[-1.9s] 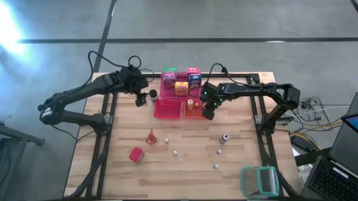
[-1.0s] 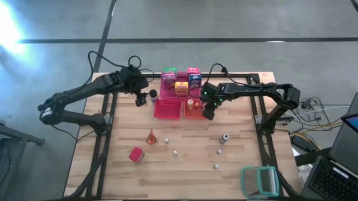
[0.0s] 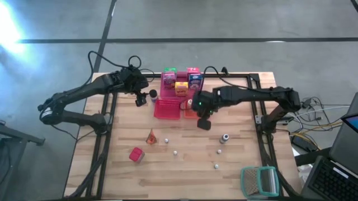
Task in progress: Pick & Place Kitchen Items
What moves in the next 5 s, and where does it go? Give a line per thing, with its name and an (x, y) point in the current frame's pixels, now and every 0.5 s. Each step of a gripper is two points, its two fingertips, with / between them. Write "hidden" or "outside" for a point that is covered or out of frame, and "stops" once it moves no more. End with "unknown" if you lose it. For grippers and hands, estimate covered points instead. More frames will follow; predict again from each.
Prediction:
dark squeeze bottle with nozzle: (224, 138) hidden hidden hidden hidden hidden hidden hidden hidden (213, 132) (213, 132)
robot's right gripper: (197, 115)/(197, 115) (206, 137)/(206, 137) (216, 149)/(216, 149) (224, 154)/(225, 153) (219, 154)/(224, 153) (217, 152)/(222, 151) (219, 151)/(222, 150) (211, 154)/(213, 153) (198, 135)/(200, 134) (206, 119)/(207, 117) (203, 112)/(204, 111)

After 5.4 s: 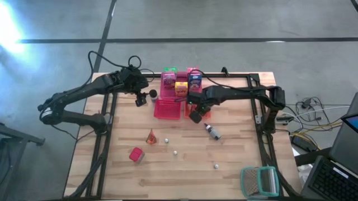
robot's right gripper: (200, 111)/(201, 110) (200, 108)/(201, 107) (198, 109)/(199, 108) (199, 109)/(200, 108) (198, 110)/(201, 107) (197, 109)/(199, 106) (200, 109)/(201, 107) (201, 125)/(201, 124) (207, 145)/(207, 145) (218, 163)/(218, 163) (215, 170)/(217, 168)

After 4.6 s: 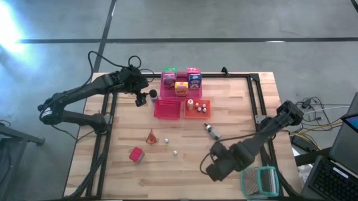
robot's right gripper: (218, 163)/(218, 163) (215, 171)/(218, 168) (212, 167)/(217, 163) (216, 168)/(220, 165) (216, 168)/(219, 166) (215, 168)/(220, 165) (215, 167)/(218, 165) (215, 167)/(217, 166) (206, 148)/(207, 147) (199, 120)/(200, 119) (200, 111)/(201, 110)

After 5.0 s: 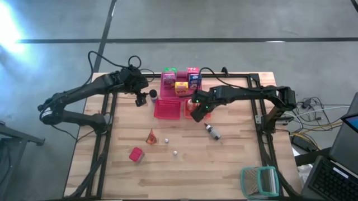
robot's left gripper: (146, 84)/(149, 93) (146, 84)/(149, 93) (146, 84)/(149, 93) (146, 84)/(149, 93) (146, 84)/(149, 93) (146, 84)/(149, 93) (146, 84)/(149, 93) (146, 84)/(149, 93) (157, 101)/(157, 110) (162, 116)/(160, 126) (166, 132)/(163, 141)
robot's right gripper: (200, 111)/(201, 110) (199, 112)/(200, 111) (200, 113)/(201, 112) (199, 113)/(201, 112) (198, 113)/(201, 110) (200, 118)/(202, 115) (212, 125)/(212, 125) (214, 122)/(214, 122) (214, 119)/(214, 119) (214, 116)/(214, 116) (214, 116)/(214, 116)

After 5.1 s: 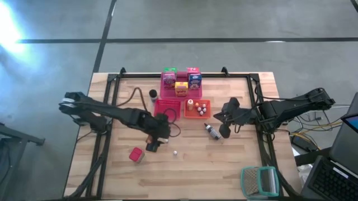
robot's left gripper: (168, 133)/(165, 143) (167, 135)/(165, 144) (167, 135)/(165, 144) (167, 136)/(166, 143) (168, 138)/(167, 142) (168, 138)/(167, 142) (168, 138)/(167, 142) (180, 132)/(180, 135) (193, 131)/(192, 134) (194, 134)/(194, 137) (195, 134)/(194, 137)
robot's right gripper: (214, 116)/(214, 116) (214, 116)/(214, 116) (214, 116)/(214, 116) (214, 117)/(214, 117) (214, 117)/(214, 117) (214, 117)/(214, 117) (214, 117)/(214, 117) (214, 117)/(214, 117) (223, 107)/(223, 107) (225, 104)/(225, 104) (225, 104)/(225, 104)

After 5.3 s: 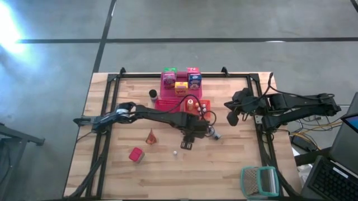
robot's left gripper: (194, 133)/(193, 138) (184, 134)/(183, 140) (173, 143)/(171, 150) (170, 148)/(167, 155) (173, 150)/(171, 156) (177, 150)/(175, 155) (178, 150)/(176, 156) (178, 151)/(176, 155) (189, 147)/(188, 150) (196, 149)/(195, 152) (195, 150)/(194, 153)

